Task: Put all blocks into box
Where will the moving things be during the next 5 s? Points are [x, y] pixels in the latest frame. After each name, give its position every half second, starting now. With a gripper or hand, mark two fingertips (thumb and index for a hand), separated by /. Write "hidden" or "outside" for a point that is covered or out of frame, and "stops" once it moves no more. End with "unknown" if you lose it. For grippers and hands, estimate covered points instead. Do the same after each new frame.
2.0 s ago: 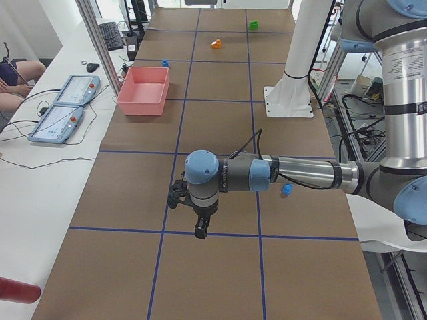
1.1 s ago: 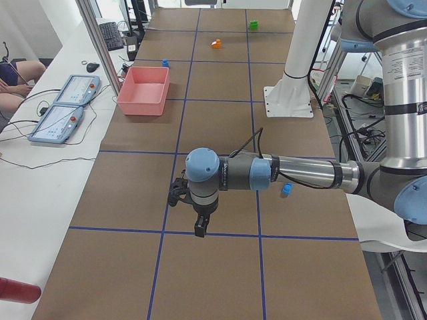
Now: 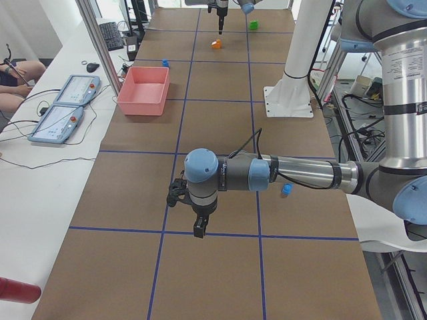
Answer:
orange block: [216, 44] [216, 45] [216, 45] [211, 45] [202, 44] [192, 43] [176, 48] [159, 54] [153, 66] [149, 77] [149, 87]
hand on the right: [20, 75]/[25, 73] [20, 75]/[25, 73] [20, 75]/[25, 73] [20, 75]/[25, 73] [20, 75]/[25, 73] [20, 75]/[25, 73] [19, 74]/[24, 72] [19, 74]/[24, 72] [25, 79]/[30, 79] [28, 82]/[33, 84] [27, 83]/[32, 85]
robot's right gripper: [221, 33]/[222, 27] [217, 43]/[218, 36] [216, 45]/[218, 39] [216, 46]/[217, 44] [210, 44]/[211, 42] [193, 43]/[194, 41] [174, 47]/[176, 45] [154, 55]/[156, 53] [147, 66]/[149, 63] [147, 69]/[150, 63] [145, 64]/[148, 56]

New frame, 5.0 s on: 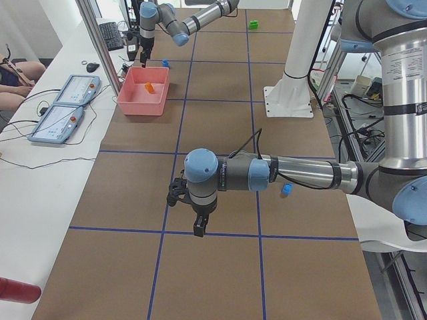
small blue block: [165, 63] [165, 63] [165, 63] [165, 63] [165, 63] [160, 62] [152, 61] [151, 67] [158, 82] [158, 86] [159, 89]
robot's left gripper: [202, 232]/[210, 209] [202, 232]/[209, 209] [202, 232]/[209, 209] [202, 233]/[210, 209] [203, 234]/[210, 210] [203, 234]/[210, 210] [202, 233]/[210, 210] [202, 233]/[210, 209] [199, 231]/[208, 207] [187, 216]/[197, 195] [193, 192]/[207, 174]
robot's right gripper: [145, 64]/[148, 56] [151, 59]/[151, 51] [162, 60]/[159, 54] [166, 65]/[163, 58] [167, 66]/[165, 63] [162, 63]/[161, 60] [149, 59]/[150, 57] [146, 62]/[148, 60] [145, 63]/[150, 58] [156, 53]/[159, 47] [178, 36]/[180, 31]

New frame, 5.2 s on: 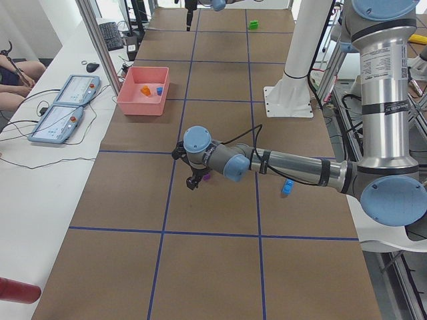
purple block: [205, 171] [205, 171] [205, 171] [205, 171] [205, 171] [205, 171] [205, 171] [205, 171] [197, 154] [188, 133] [174, 116]
robot's left gripper: [196, 186]/[209, 170] [203, 178]/[217, 166] [204, 174]/[218, 163] [199, 172]/[214, 162] [198, 176]/[213, 166] [199, 175]/[210, 168] [200, 175]/[210, 169] [202, 175]/[208, 172] [202, 172]/[207, 168] [194, 140]/[196, 134] [181, 105]/[181, 100]
robot's right gripper: [188, 31]/[189, 26] [216, 20]/[215, 15] [226, 18]/[224, 13] stops

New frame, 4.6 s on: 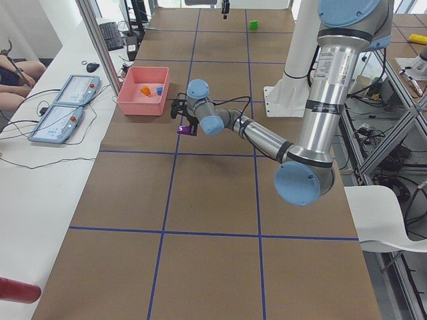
purple block: [186, 130] [171, 113] [157, 97] [146, 89] [149, 93] [152, 97] [153, 100] stops
robot's left gripper: [192, 133]/[193, 127] [178, 101]/[177, 96] [162, 85]/[160, 80] [152, 89]/[151, 84] [154, 86]/[152, 75] [164, 97]/[164, 83] [178, 130]/[183, 116] [179, 159]/[188, 144] [179, 173]/[190, 159] stops
robot's right gripper: [226, 18]/[224, 13] [226, 18]/[224, 13] [226, 18]/[224, 13] [226, 18]/[224, 13] [226, 18]/[224, 13] [230, 18]/[229, 12] [239, 17]/[237, 11] [248, 17]/[246, 12] [252, 20]/[250, 15] [255, 25]/[252, 19] [256, 26]/[252, 21]

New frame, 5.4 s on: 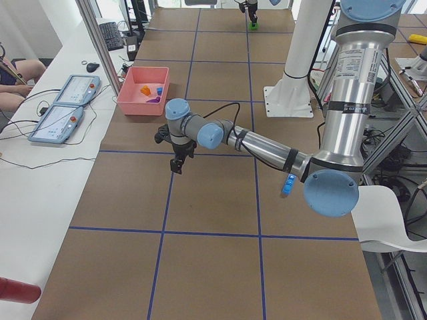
green block: [254, 25] [240, 24] [226, 23] [204, 24] [179, 27] [165, 41] [158, 56] [155, 68] [156, 77] [157, 84] [157, 84]
robot's left gripper: [180, 173]/[191, 158] [180, 173]/[191, 158] [180, 172]/[191, 158] [180, 173]/[191, 158] [180, 172]/[191, 158] [180, 172]/[191, 158] [180, 172]/[191, 157] [180, 172]/[191, 157] [180, 173]/[191, 158] [181, 174]/[192, 159] [189, 181]/[200, 166]
robot's right gripper: [254, 26]/[253, 24] [250, 24]/[248, 22] [231, 23]/[229, 22] [206, 23]/[205, 21] [180, 27]/[180, 25] [164, 41]/[165, 38] [155, 59]/[156, 56] [154, 67]/[156, 64] [154, 69]/[157, 62] [159, 58]/[163, 51] [185, 39]/[186, 31]

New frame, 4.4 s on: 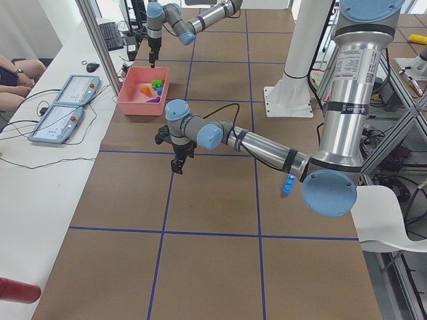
robot's left gripper: [181, 173]/[192, 159] [187, 179]/[198, 164] [208, 191]/[218, 175] [237, 190]/[247, 174] [260, 187]/[271, 173] [272, 188]/[286, 177] [280, 187]/[296, 178] [284, 186]/[300, 178] [284, 186]/[300, 178] [283, 186]/[298, 179] [281, 186]/[296, 179]
robot's right gripper: [157, 60]/[161, 53] [181, 41]/[183, 34] [209, 24]/[208, 16] [227, 15]/[225, 8] [233, 12]/[230, 6] stops

